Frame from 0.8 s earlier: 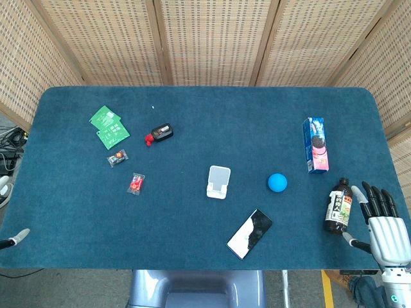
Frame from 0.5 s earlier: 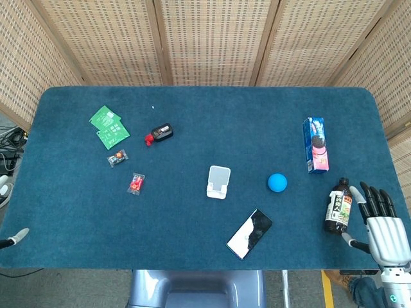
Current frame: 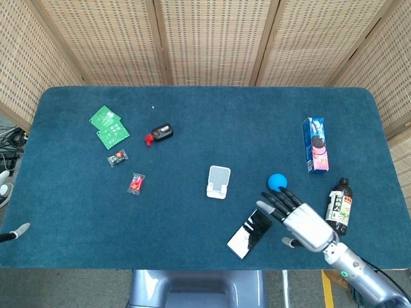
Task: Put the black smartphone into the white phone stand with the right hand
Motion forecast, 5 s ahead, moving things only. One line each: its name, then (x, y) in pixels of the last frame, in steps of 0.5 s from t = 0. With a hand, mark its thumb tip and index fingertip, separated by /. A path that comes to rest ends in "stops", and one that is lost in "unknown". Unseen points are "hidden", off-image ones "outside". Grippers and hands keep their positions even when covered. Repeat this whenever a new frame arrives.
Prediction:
black smartphone: (249, 234) (249, 234) (249, 234) (253, 234) (257, 217) (252, 178) (228, 161) (221, 169) (222, 175) (220, 171) (220, 171)
left robot hand: (29, 224)/(8, 172) (30, 220)/(11, 169) (31, 219)/(13, 168) (32, 220)/(13, 168) (32, 220)/(13, 168) (32, 218)/(13, 166) (30, 216)/(11, 165) stops
right robot hand: (283, 240)/(258, 203) (260, 249)/(224, 225) (258, 252)/(221, 231) (257, 251)/(228, 233) (259, 234)/(233, 219) (254, 196)/(225, 190) (235, 174)/(206, 172) (231, 178)/(202, 176) (233, 183)/(205, 180) (233, 184)/(192, 188) (245, 180)/(200, 181)

